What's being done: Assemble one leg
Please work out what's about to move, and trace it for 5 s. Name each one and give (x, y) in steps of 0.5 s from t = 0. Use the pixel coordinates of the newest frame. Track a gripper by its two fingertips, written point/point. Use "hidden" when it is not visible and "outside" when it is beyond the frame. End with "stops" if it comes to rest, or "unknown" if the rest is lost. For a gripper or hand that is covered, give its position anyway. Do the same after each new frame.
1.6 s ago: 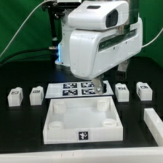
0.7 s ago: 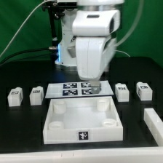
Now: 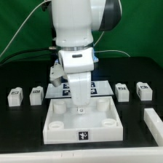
white square tabletop: (83, 119) (83, 120) (84, 121) (89, 123) (109, 130) (117, 132) stops
gripper: (81, 111)/(79, 99) (79, 110)/(77, 102) (78, 106)/(78, 105) (79, 107)/(79, 106) (95, 114)/(95, 113) (106, 116)/(106, 115) (106, 118)/(105, 113) (107, 122)/(104, 109) (107, 116)/(105, 104) (126, 86)/(134, 78) (130, 83)/(150, 76)

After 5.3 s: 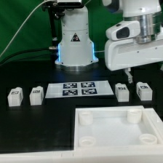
white table leg with marker tags: (144, 91) (144, 91) (144, 91) (144, 91) (144, 91) (145, 91) (147, 90) (144, 85) (140, 79) (137, 72) (136, 67)
gripper: (136, 82)/(159, 77) (143, 81)/outside (135, 87)/(159, 85) (136, 87)/(159, 86) (137, 91)/(159, 89) (140, 91)/(156, 90) (143, 91)/(153, 91) (139, 81)/(150, 80) (133, 60)/(145, 58) (131, 67)/(144, 65) (130, 57)/(147, 54)

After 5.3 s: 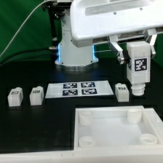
white table leg with marker tags: (138, 67) (149, 90) (150, 114) (150, 116) (149, 119) (149, 120) stops
gripper: (129, 60)/(146, 58) (139, 87)/(156, 84) (141, 107)/(157, 104) (141, 111)/(157, 108) (138, 115)/(154, 112) (129, 117)/(162, 110) (128, 117)/(162, 110) (126, 118)/(162, 110) (126, 118)/(162, 110) (126, 118)/(162, 110) (129, 111)/outside

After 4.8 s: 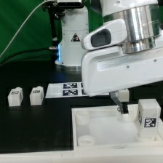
white square tabletop: (114, 131) (114, 131) (114, 131) (116, 130) (118, 130) (118, 131) stops
white table leg with marker tags: (148, 120) (148, 120) (149, 120) (150, 120) (150, 120) (150, 121) (152, 122) (152, 122) stops
gripper: (127, 113)/(162, 105) (132, 115)/outside (138, 116)/outside (142, 115)/(160, 111) (141, 113)/(159, 115) (145, 112)/(158, 119) (149, 112)/(158, 121) (137, 109)/outside (134, 119)/outside (142, 115)/outside (146, 112)/(161, 122)

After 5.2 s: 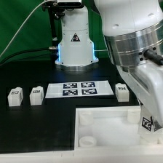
gripper: (147, 112)/(158, 123) (159, 113)/(160, 125) (149, 107)/outside (141, 110)/outside (133, 118)/outside (143, 116)/(160, 119) (142, 116)/(152, 123) (144, 115)/(149, 125) (141, 113)/outside (133, 118)/outside (140, 117)/outside

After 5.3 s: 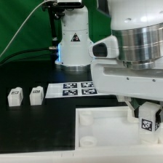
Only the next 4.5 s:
gripper: (142, 117)/(157, 120) (146, 116)/(153, 123) (138, 116)/(159, 123) (130, 120)/outside (133, 122)/(162, 119) (141, 120)/(156, 123) (150, 117)/(155, 124) (152, 117)/(151, 126) (148, 111)/outside (137, 116)/outside

